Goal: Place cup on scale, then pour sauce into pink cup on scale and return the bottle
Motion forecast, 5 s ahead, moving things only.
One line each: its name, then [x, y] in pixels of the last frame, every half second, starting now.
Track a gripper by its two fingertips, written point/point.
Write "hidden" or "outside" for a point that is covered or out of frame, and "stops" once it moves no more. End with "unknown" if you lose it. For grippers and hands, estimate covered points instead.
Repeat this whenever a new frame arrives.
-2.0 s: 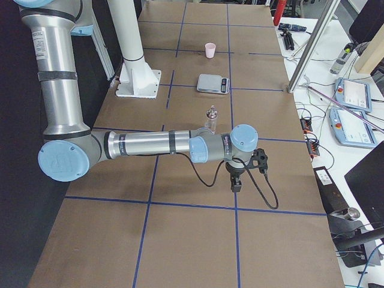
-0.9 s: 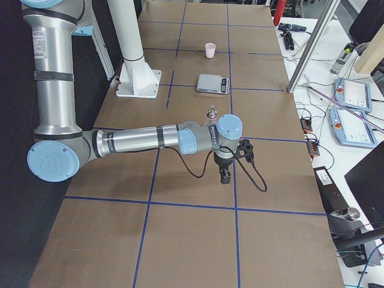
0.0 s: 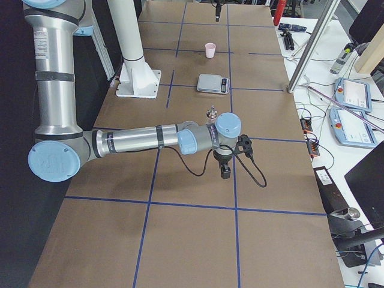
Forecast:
pink cup: [210, 50] [210, 50] [210, 50] [210, 50] [210, 50] [211, 50] [211, 54] [211, 60] [211, 65] [211, 72] [210, 74]
robot's left gripper: [219, 20]/[217, 24] [215, 33]/[214, 38] [214, 40]/[214, 45] [212, 44]/[212, 49] [211, 46]/[211, 49] [211, 47]/[211, 47] [213, 46]/[213, 46] [212, 53]/[212, 53] [212, 62]/[212, 62] [212, 69]/[212, 69] [211, 71]/[211, 71]

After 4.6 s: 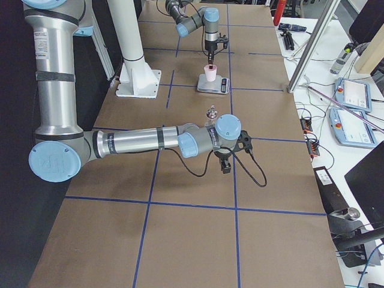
robot's left gripper: [212, 69]/[212, 70] [211, 71]/[211, 71] [212, 71]/[212, 71] [213, 71]/[213, 71] [213, 71]/[213, 72] [213, 71]/[213, 72] [213, 68]/[213, 71] [214, 52]/[213, 56] [214, 49]/[213, 53] stops
robot's right gripper: [218, 151]/[224, 169] [218, 151]/[224, 169] [218, 151]/[224, 169] [218, 151]/[224, 169] [218, 151]/[223, 170] [218, 152]/[223, 170] [217, 148]/[222, 167] [220, 137]/[224, 155] [213, 124]/[217, 141] [205, 119]/[211, 135] [198, 118]/[203, 132]

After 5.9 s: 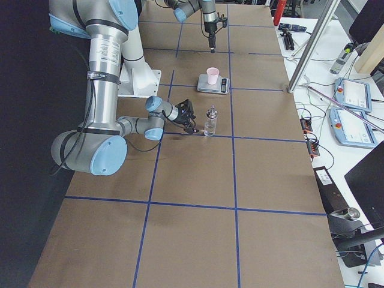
robot's left gripper: [215, 49]/[214, 54] [217, 47]/[216, 52] [219, 44]/[218, 49] stops
robot's right gripper: [196, 119]/[199, 131] [199, 120]/[200, 132] [203, 119]/[204, 132] [205, 119]/[205, 132] [205, 119]/[206, 132] [205, 120]/[206, 133] [206, 121]/[206, 134] [207, 123]/[207, 135] [209, 123]/[209, 135] [211, 123]/[211, 136] [213, 122]/[213, 134]

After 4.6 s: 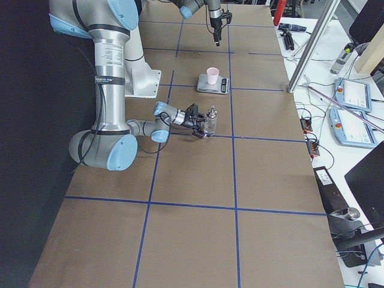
clear glass sauce bottle: [211, 122] [211, 122] [211, 122] [211, 121] [213, 114] [216, 101] [217, 92] [217, 87] [217, 85] [216, 83] [215, 82]
robot's right gripper: [211, 123]/[211, 136] [213, 122]/[213, 134] [214, 122]/[214, 134] [216, 125]/[216, 133] [219, 119]/[220, 126] [220, 106]/[222, 113] [221, 97]/[223, 102] [221, 94]/[222, 98] [221, 95]/[223, 98] [220, 93]/[222, 93] [219, 94]/[222, 93]

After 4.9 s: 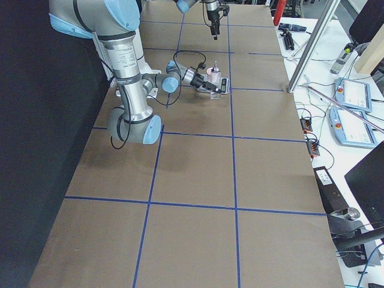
robot's right gripper: [220, 93]/[222, 93] [220, 94]/[222, 92] [220, 92]/[223, 89] [220, 93]/[223, 89] [220, 93]/[223, 88] [221, 92]/[224, 86] [223, 92]/[226, 84] [225, 91]/[229, 82] [226, 89]/[230, 80] [227, 87]/[230, 78] [228, 86]/[231, 76]

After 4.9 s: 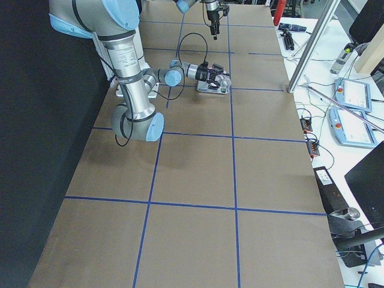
clear glass sauce bottle: [221, 77] [221, 76] [221, 75] [221, 74] [221, 73] [221, 73] [219, 74] [218, 76] [217, 79] [215, 85] [214, 94]
robot's right gripper: [228, 87]/[231, 76] [228, 85]/[231, 74] [228, 84]/[231, 73] [229, 82]/[231, 71] [229, 81]/[231, 70] [228, 80]/[231, 69] [226, 82]/[229, 72] [224, 86]/[228, 79] [222, 88]/[225, 86] [219, 98]/[222, 99] [218, 106]/[219, 111]

